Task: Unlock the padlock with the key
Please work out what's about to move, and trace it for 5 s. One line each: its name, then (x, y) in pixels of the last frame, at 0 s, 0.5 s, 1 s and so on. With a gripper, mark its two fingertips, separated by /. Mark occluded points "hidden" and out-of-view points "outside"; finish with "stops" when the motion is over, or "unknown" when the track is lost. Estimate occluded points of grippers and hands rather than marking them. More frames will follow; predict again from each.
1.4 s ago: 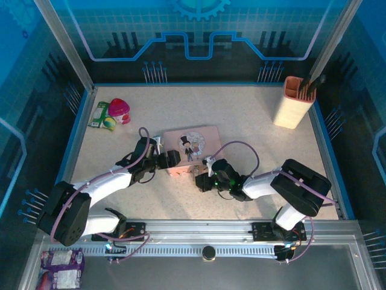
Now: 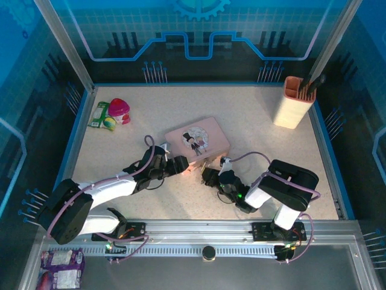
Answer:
small brass padlock: (203, 172) (208, 166) (212, 160) (215, 157) (219, 154) (224, 150) (229, 152) (236, 177) (244, 185) stops
robot's left gripper: (176, 167)/(187, 163) (182, 167)/(193, 163) (182, 170)/(193, 166) (180, 159)/(192, 152) (178, 156)/(190, 149) (177, 156)/(189, 149) (156, 157)/(171, 151) (150, 163)/(166, 160) (144, 158)/(161, 156) (139, 158)/(157, 155) (130, 155)/(152, 151)
robot's right gripper: (204, 168)/(206, 169) (209, 163)/(210, 163) (214, 153)/(215, 154) (217, 150)/(218, 151) (220, 148)/(221, 149) (225, 145)/(226, 146) (228, 145)/(229, 146) (233, 173)/(235, 173) (241, 184)/(243, 184) (243, 181)/(249, 182) (246, 177)/(260, 180)

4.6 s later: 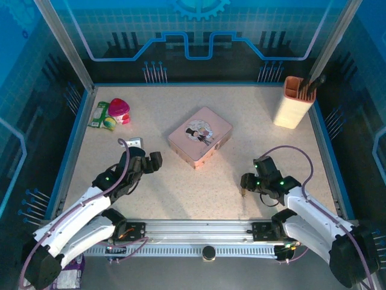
robot's left gripper: (138, 157)/(157, 155) (127, 154)/(150, 149) (120, 149)/(143, 144) (112, 146)/(135, 141) (125, 138)/(146, 138) (119, 135)/(140, 133) stops
robot's right gripper: (244, 181)/(251, 182) (247, 174)/(263, 177) (253, 160)/(275, 163) (254, 152)/(277, 149) (250, 150)/(273, 144) (258, 144)/(281, 140) (250, 148)/(272, 143) (251, 142)/(271, 139) (253, 134)/(274, 133) stops

